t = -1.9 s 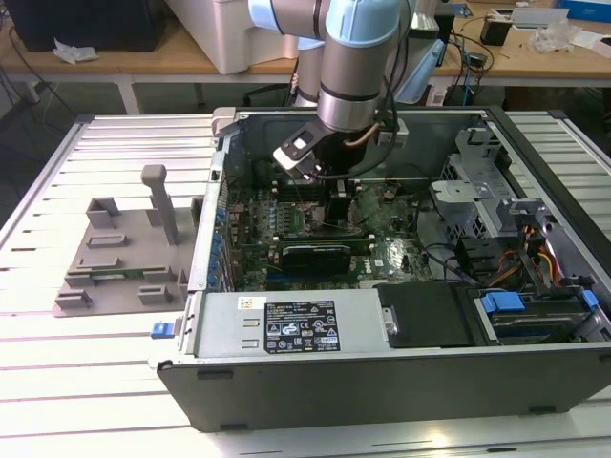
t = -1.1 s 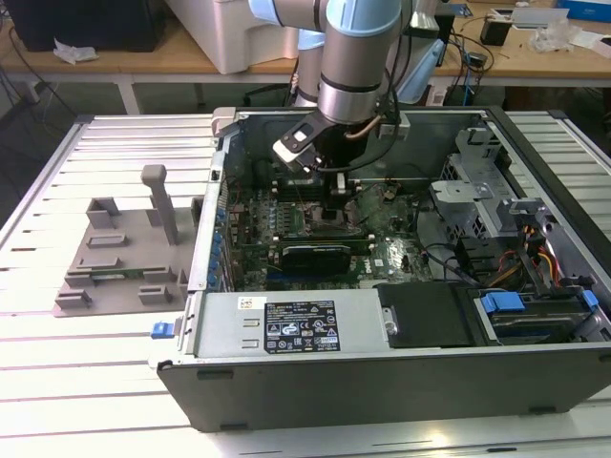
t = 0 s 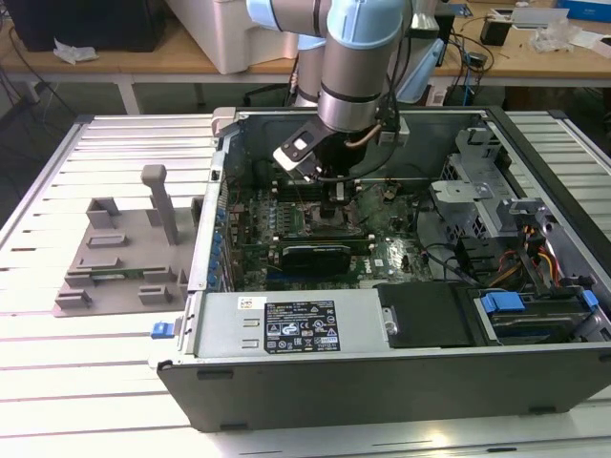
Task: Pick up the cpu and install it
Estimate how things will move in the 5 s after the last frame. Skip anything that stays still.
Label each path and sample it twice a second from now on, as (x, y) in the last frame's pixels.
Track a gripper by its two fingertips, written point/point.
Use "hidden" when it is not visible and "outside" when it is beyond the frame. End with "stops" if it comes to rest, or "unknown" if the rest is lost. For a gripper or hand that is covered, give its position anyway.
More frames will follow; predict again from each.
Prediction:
gripper: (326, 214)/(326, 213) (332, 211)/(331, 210) (333, 199)/(333, 199) (334, 188)/(334, 188) (335, 180)/(335, 180) (336, 172)/(336, 172) (337, 163)/(337, 163) (337, 158)/(337, 158) stops

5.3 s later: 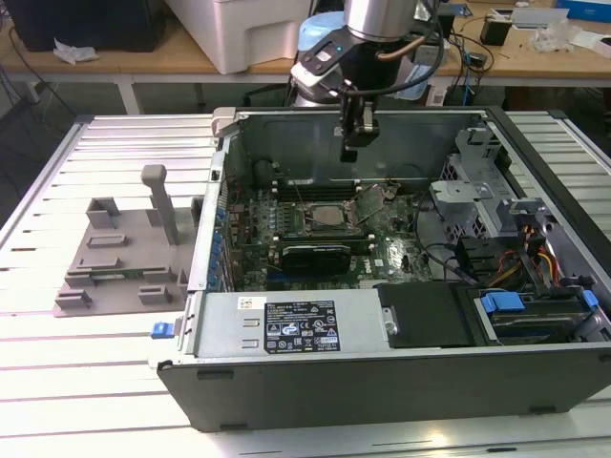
metal CPU socket retention plate: (367, 204) (367, 204) (367, 204) (367, 204) (367, 204) (364, 204) (360, 203) (357, 203) (353, 202) (349, 203) (345, 203)
gripper: (346, 158)/(346, 158) (365, 159)/(364, 159) (380, 168)/(380, 168) (386, 173)/(386, 173) (394, 178)/(394, 178) (393, 184)/(393, 184) (392, 191)/(391, 191) (381, 193)/(381, 193) (367, 194)/(367, 193) (359, 194)/(359, 193) (354, 194)/(354, 194)

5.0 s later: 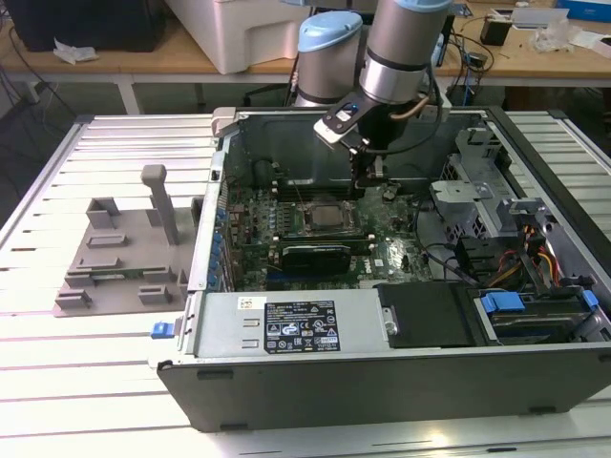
metal CPU socket retention plate: (345, 203) (339, 206) (334, 209) (330, 213) stops
gripper: (354, 194)/(354, 194) (341, 197)/(341, 197) (326, 203)/(326, 203) (311, 208)/(311, 208) (306, 210)/(306, 210) (305, 211)/(305, 211) (315, 211)/(315, 210) (328, 210)/(328, 209) (333, 202)/(333, 202) (334, 189)/(334, 188) (335, 183)/(335, 183)

